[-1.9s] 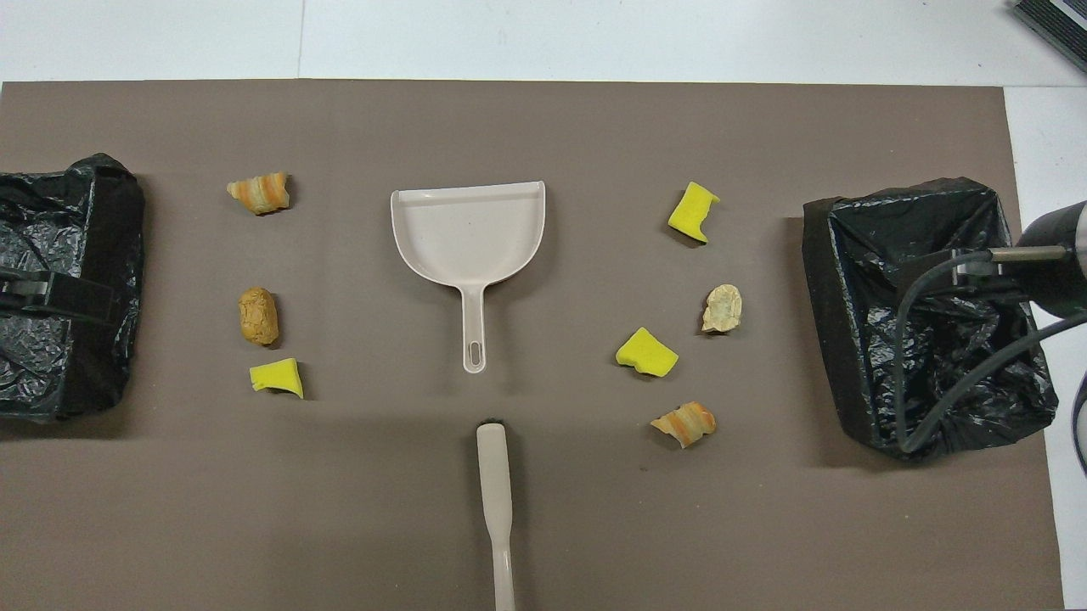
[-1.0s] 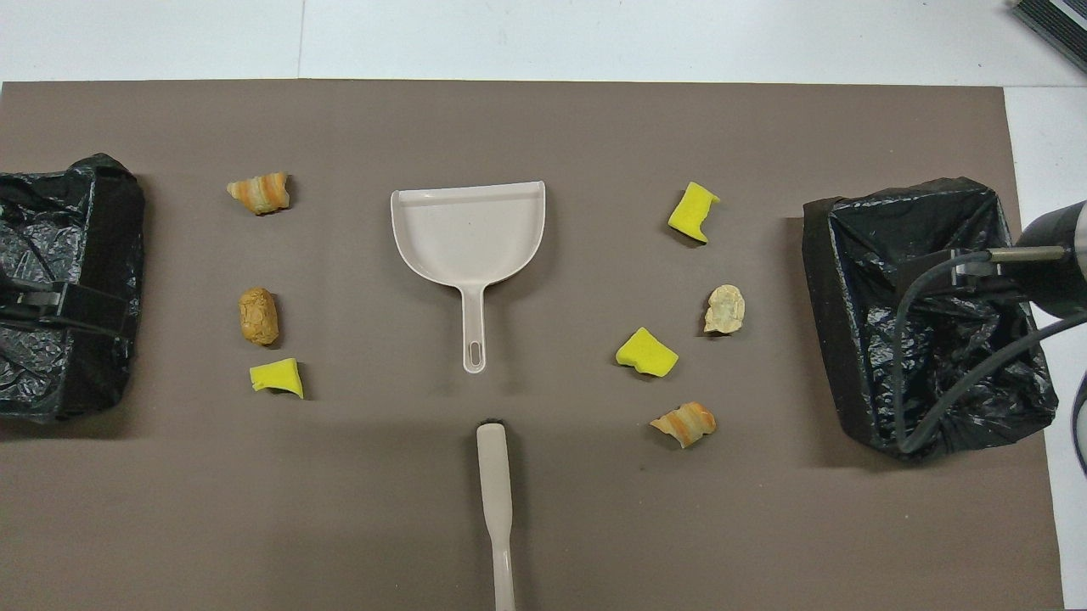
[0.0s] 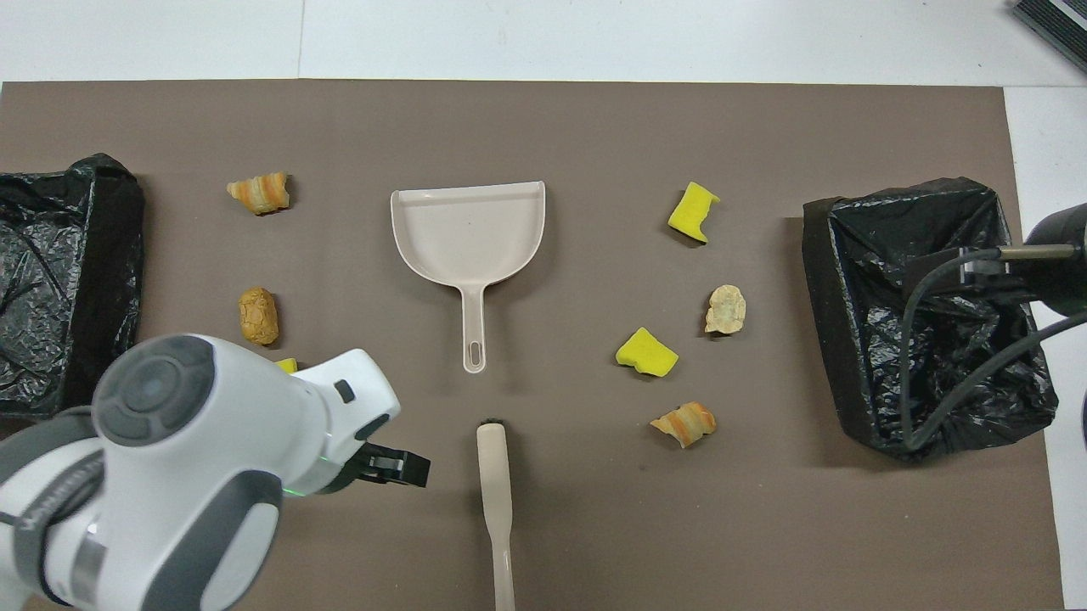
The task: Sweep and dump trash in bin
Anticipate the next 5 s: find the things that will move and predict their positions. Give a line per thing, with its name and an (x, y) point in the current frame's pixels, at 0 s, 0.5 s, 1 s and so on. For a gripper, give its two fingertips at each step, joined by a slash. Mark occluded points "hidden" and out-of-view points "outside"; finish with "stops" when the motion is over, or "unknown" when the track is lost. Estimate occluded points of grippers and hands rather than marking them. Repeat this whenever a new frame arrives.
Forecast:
beige hand brush: (498, 519) (498, 519) (499, 520) (505, 522) (468, 509) (380, 475) (270, 367) (161, 253) (180, 216) (206, 249) (213, 258)
orange striped pastry piece: (260, 192) (260, 192) (260, 192) (260, 192) (260, 192) (260, 192) (260, 192) (260, 192) (260, 192) (278, 222) (292, 245)
robot's left gripper: (410, 472)/(338, 460) (506, 532)/(439, 522) (531, 577)/(467, 569) (512, 573)/(493, 570) (477, 559)/(458, 558) (393, 522)/(371, 523) (279, 415)/(256, 416) (168, 305)/(144, 303) (168, 260)/(149, 253) (183, 282)/(167, 272) (190, 309)/(174, 298)
robot's right gripper: (1011, 291)/(910, 288) (1011, 291)/(910, 289) (1011, 291)/(910, 289) (1011, 291)/(910, 289) (1012, 291)/(911, 289) (1013, 291)/(912, 289) (1005, 291)/(905, 290) (1005, 291)/(904, 290) (886, 267)/(796, 268) (646, 276)/(573, 276) (532, 307)/(468, 308)

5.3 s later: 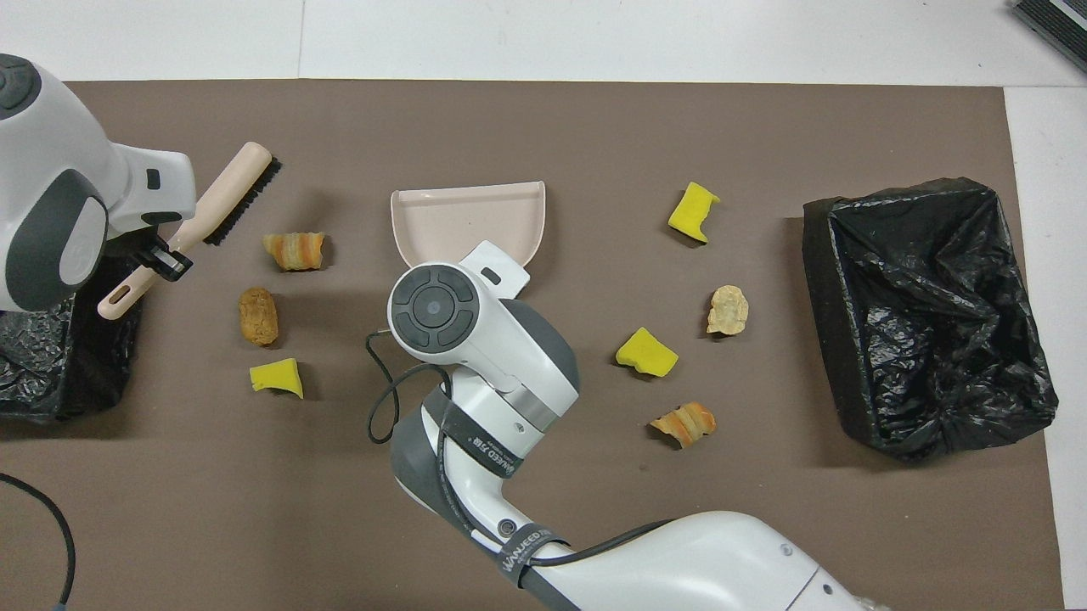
beige dustpan: (469, 248) (466, 245) (462, 255) (464, 274) (485, 311) (485, 326) (491, 341) stops
beige hand brush: (194, 226) (204, 231) (231, 280) (242, 322) (191, 322) (185, 373) (233, 432) (320, 410) (406, 392) (438, 377) (425, 378)
orange striped pastry piece: (296, 249) (296, 249) (320, 286) (344, 322) (346, 324) (346, 324) (346, 324) (373, 311) (443, 299) (487, 294) (488, 293)
brown nugget: (258, 316) (258, 316) (268, 344) (277, 370) (278, 372) (278, 372) (283, 370) (343, 349) (426, 328) (460, 317) (453, 312)
yellow sponge scrap: (277, 377) (277, 377) (287, 392) (297, 406) (297, 406) (297, 406) (302, 406) (358, 407) hidden hidden hidden
robot's left gripper: (170, 271)/(152, 259) (177, 274)/(161, 264) (198, 316)/(187, 303) (216, 360)/(208, 345) (150, 359)/(134, 348) (177, 424)/(156, 422) (242, 472)/(222, 476) (343, 448)/(325, 454) (425, 421)/(408, 427) (474, 415)/(456, 420) (416, 401)/(399, 410)
robot's right gripper: (499, 326)/(436, 331) (486, 328)/(456, 331) (499, 310)/(477, 316) (532, 336)/(514, 353) (572, 337)/(561, 357) (572, 327)/(567, 349) (578, 317)/(580, 339) stops

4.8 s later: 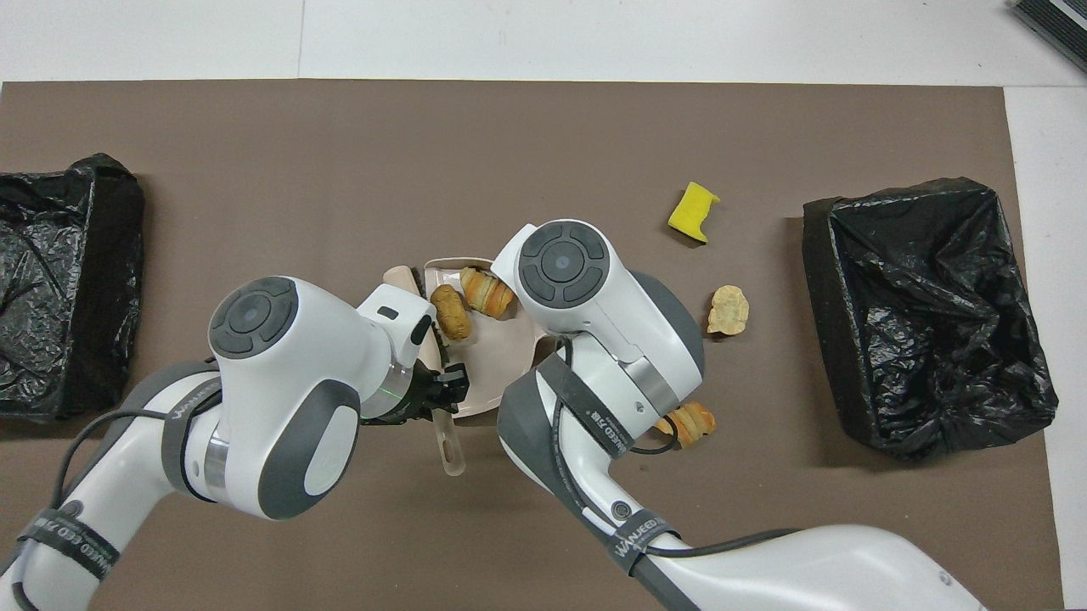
beige dustpan: (491, 338) (491, 338) (494, 335) (524, 327) (620, 318) (730, 307) (927, 309) (997, 307) (994, 324) (1000, 331) (1004, 332)
beige hand brush: (426, 367) (424, 390) (433, 400) (407, 388) (367, 378) (347, 382) (433, 480) (453, 503) stops
orange striped pastry piece: (487, 292) (489, 293) (492, 292) (518, 284) (613, 272) (721, 258) (913, 258) (968, 265) (909, 286) (898, 293) (896, 291)
brown nugget: (452, 312) (454, 311) (458, 309) (483, 304) (577, 294) (684, 285) (877, 285) (928, 290) (878, 316) (868, 322) (868, 322)
yellow sponge scrap: hidden (443, 358) (458, 353) (475, 346) (576, 345) (689, 343) (881, 346) (939, 346) (935, 367) (939, 374) (916, 369)
robot's left gripper: (453, 404)/(435, 411) (405, 424)/(388, 433) (481, 438)/(464, 443) (413, 421)/(395, 426) (344, 395)/(324, 401) (365, 424)/(346, 429) (448, 523)/(429, 525) (469, 546)/(451, 548) (447, 476)/(381, 492) (344, 394)/(273, 410) (208, 314)/(121, 323)
robot's right gripper: (579, 311)/(580, 333) (579, 312)/(581, 333) (581, 313)/(583, 335) (595, 304)/(597, 326) (660, 288)/(663, 311) (857, 277)/(861, 303) (1068, 286)/(1072, 312) outside outside outside outside

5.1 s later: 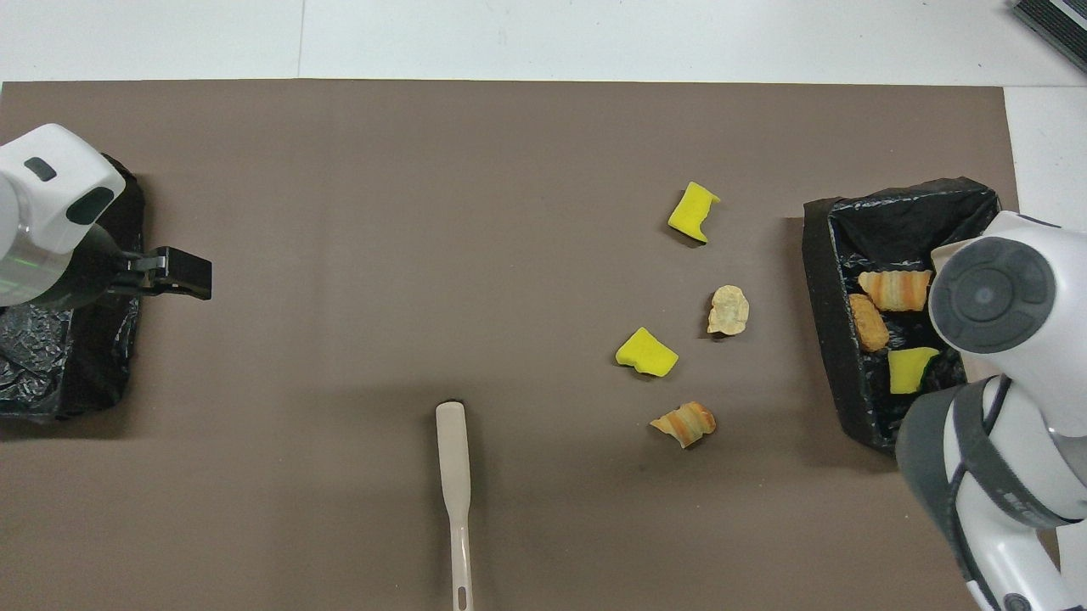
beige dustpan: (1005, 333) hidden (791, 254) (608, 188) (493, 209) (461, 243) stops
robot's left gripper: (203, 289)/(115, 296) (195, 274)/(109, 282) (148, 267)/(60, 273) (123, 257)/(33, 257) (110, 257)/(20, 259) (110, 257)/(20, 259) (110, 257)/(20, 259) (98, 261)/(5, 263) (80, 269)/outside (283, 279)/(205, 265) (464, 292)/(400, 286)
robot's right gripper: outside outside (908, 308)/(890, 334) (642, 270)/(616, 282) (493, 307)/(469, 308) (465, 328)/(443, 329) (492, 314)/(434, 315) (668, 199)/(593, 189) (895, 189)/(804, 173) (1010, 264)/(901, 257) (998, 316)/(892, 308)

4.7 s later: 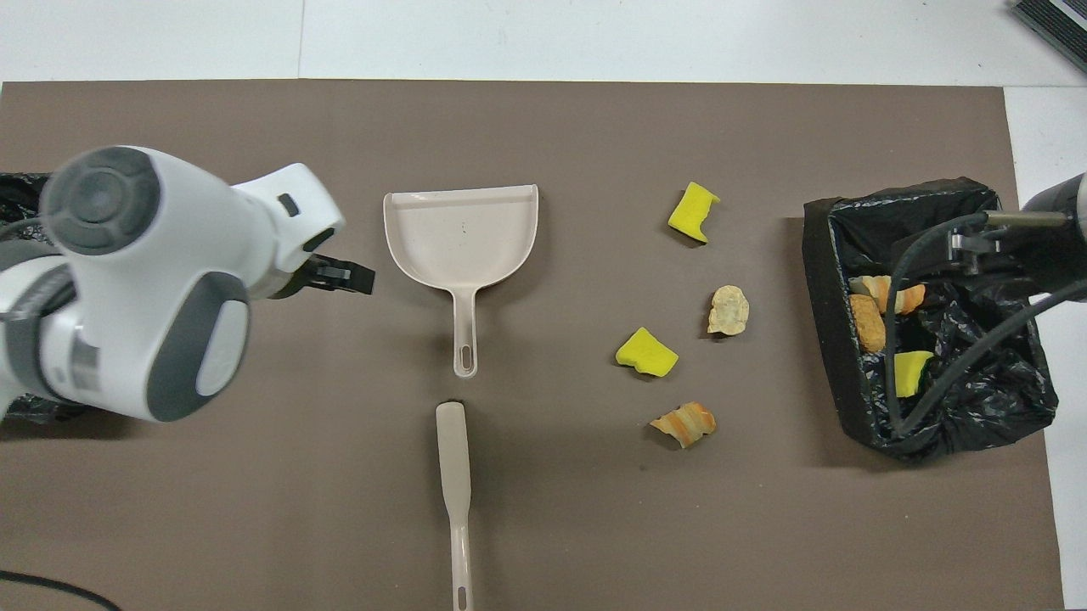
beige dustpan: (462, 251) (462, 251) (462, 251) (467, 251) (469, 242) (412, 198) (326, 179) (286, 231) (299, 279) (320, 295) (324, 297)
robot's left gripper: (352, 282)/(281, 269) (495, 308)/(433, 303) (509, 330)/(455, 329) (494, 334)/(454, 334) (471, 330)/(451, 325) (391, 276)/(370, 269) (232, 246)/(215, 230) (159, 261)/(156, 238) (193, 296)/(195, 275) (212, 302)/(214, 280) (213, 303)/(215, 281)
robot's right gripper: (1006, 285)/(899, 277) (996, 329)/(891, 321) (1001, 327)/(896, 318) (1014, 327)/(909, 316) (1013, 327)/(908, 316) (1011, 327)/(907, 316) (1004, 327)/(900, 317) (940, 334)/(835, 335) (686, 432)/(589, 436) (519, 528)/(439, 530) (482, 579)/(413, 579)

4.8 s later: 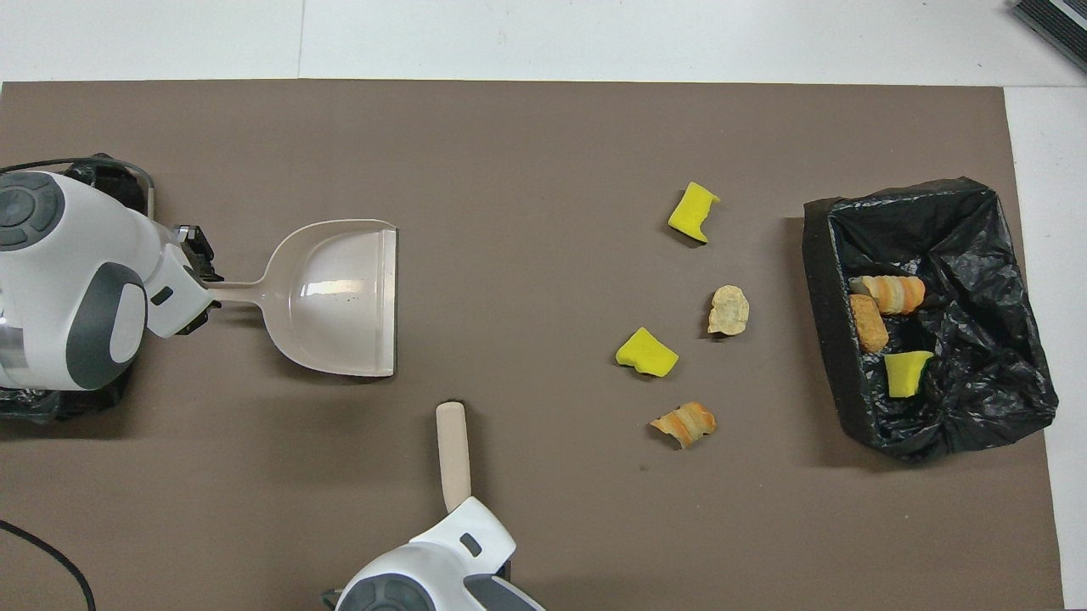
beige dustpan: (324, 297) (324, 297) (324, 297) (324, 297) (351, 295) (415, 295) (445, 310) (459, 318) (464, 322) stops
beige hand brush: (457, 501) (457, 501) (458, 501) (462, 502) (485, 488) (549, 456) (611, 438) (713, 382) (801, 347) (743, 365) (666, 385)
yellow sponge scrap: (645, 353) (645, 353) (645, 353) (645, 353) (645, 353) (645, 353) (645, 353) (645, 353) (645, 353) (626, 358) (595, 365)
pale pastry piece: (725, 309) (725, 309) (725, 309) (725, 309) (725, 309) (725, 309) (725, 309) (725, 309) (725, 309) (687, 317) (628, 330)
robot's left gripper: (213, 302)/(214, 281) (213, 303)/(215, 282) (213, 304)/(215, 282) (214, 303)/(215, 281) (254, 303)/(254, 282) (318, 313)/(316, 292) (346, 336)/(343, 314) (358, 343)/(355, 322) (360, 347)/(358, 326) (364, 352)/(361, 331) (364, 357)/(361, 336)
robot's right gripper: (483, 566)/(411, 565) (495, 576)/(428, 574) (487, 573)/(438, 572) (468, 570)/(449, 570) (478, 553)/(459, 551) (566, 532)/(544, 531) (652, 512)/(631, 512) (741, 439)/(720, 441) (829, 405)/(810, 408) (756, 441)/(738, 443) (624, 444)/(606, 443)

